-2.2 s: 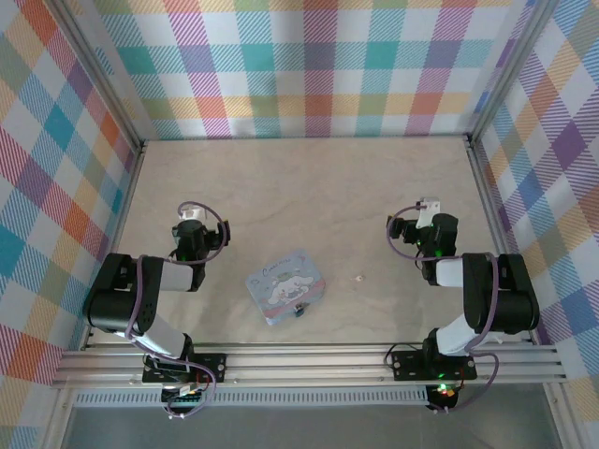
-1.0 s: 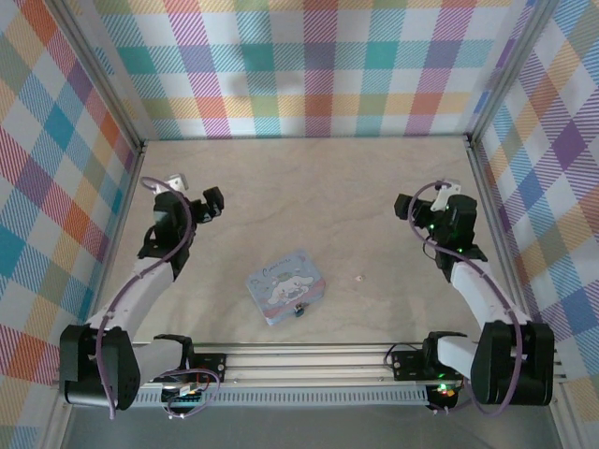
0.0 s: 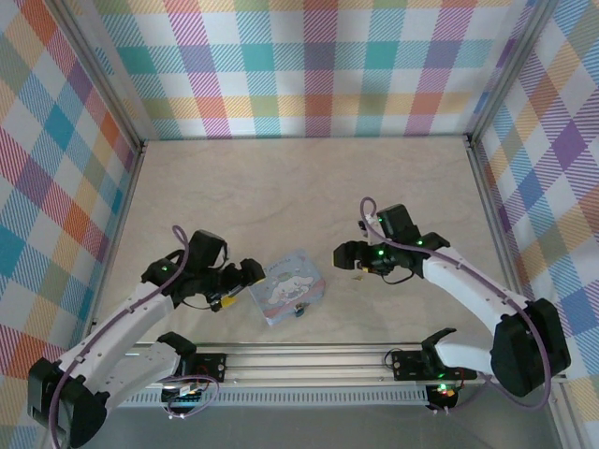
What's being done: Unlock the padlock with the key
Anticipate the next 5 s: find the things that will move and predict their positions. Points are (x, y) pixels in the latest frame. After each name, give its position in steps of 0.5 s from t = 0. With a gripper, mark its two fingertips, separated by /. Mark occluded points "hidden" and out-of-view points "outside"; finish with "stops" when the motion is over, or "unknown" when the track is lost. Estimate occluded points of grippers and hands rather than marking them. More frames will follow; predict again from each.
light blue cartoon tin box: (285, 287) (286, 287) (291, 281) (294, 268) (297, 251) (299, 236) (300, 229) (301, 224) stops
small blue padlock: (299, 311) (300, 310) (301, 306) (296, 293) (290, 273) (290, 256) (291, 249) stops
robot's left gripper: (236, 297)/(262, 279) (256, 298)/(277, 281) (260, 293)/(278, 278) (263, 265)/(283, 254) (271, 238)/(290, 228) (274, 220)/(293, 211) (273, 211)/(298, 200) (252, 197)/(280, 187) (259, 244)/(285, 232) stops
robot's right gripper: (334, 262)/(356, 266) (304, 272)/(326, 274) (305, 272)/(322, 274) (307, 266)/(324, 269) (308, 260)/(326, 263) (308, 244)/(325, 248) (311, 232)/(330, 236) (342, 246)/(363, 249) (354, 271)/(370, 276) (354, 275)/(367, 279) (358, 277)/(364, 280)

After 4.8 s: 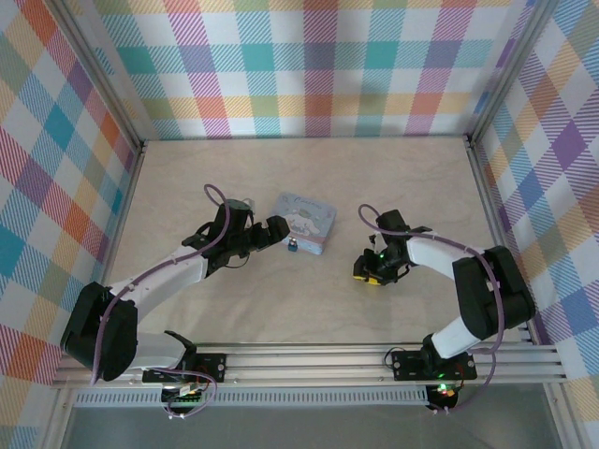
small metal key: hidden hidden (348, 268) (340, 241) (340, 239) (338, 239) (334, 238) (325, 230) stops
robot's left gripper: (260, 241)/(285, 229) (259, 240)/(285, 228) (263, 234)/(288, 222) (301, 232)/(319, 229) (326, 233)/(338, 232) (338, 232)/(339, 232) (331, 226)/(331, 226) stops
robot's right gripper: (355, 276)/(365, 280) (358, 277)/(359, 278) (351, 271)/(352, 271) (343, 242)/(343, 243) (342, 241)/(342, 241) (342, 241)/(342, 241) (342, 238)/(350, 245) (341, 231)/(349, 225) (330, 235)/(335, 229) (324, 239)/(328, 234) (325, 240)/(327, 236)

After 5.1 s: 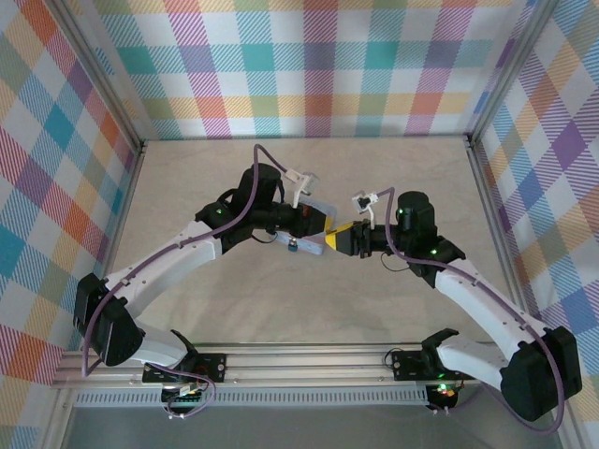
robot's left gripper: (329, 222)/(329, 222) (330, 220)/(330, 220) (318, 214)/(326, 216) (293, 219)/(308, 222) (263, 248)/(286, 246) (266, 250)/(286, 246) (272, 252)/(291, 252) (286, 245)/(302, 249) (295, 246)/(306, 248) stops
robot's right gripper: (326, 239)/(328, 236) (328, 237)/(328, 236) (332, 239)/(332, 239) (333, 239)/(333, 239) (321, 228)/(321, 228) (312, 223)/(313, 223) stops

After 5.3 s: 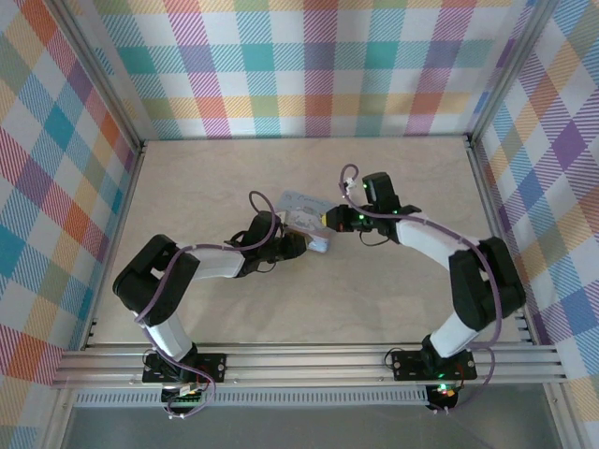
small metal key: hidden hidden hidden (320, 263) (318, 261) (317, 259) (316, 258) (315, 257) (314, 255) stops
robot's right gripper: (323, 221)/(324, 221) (335, 257)/(335, 257) (328, 269)/(329, 269) (323, 266)/(324, 266) (321, 257)/(321, 257) (321, 260)/(322, 259) (319, 258)/(320, 258) (319, 258)/(319, 258) (319, 255)/(319, 255) stops

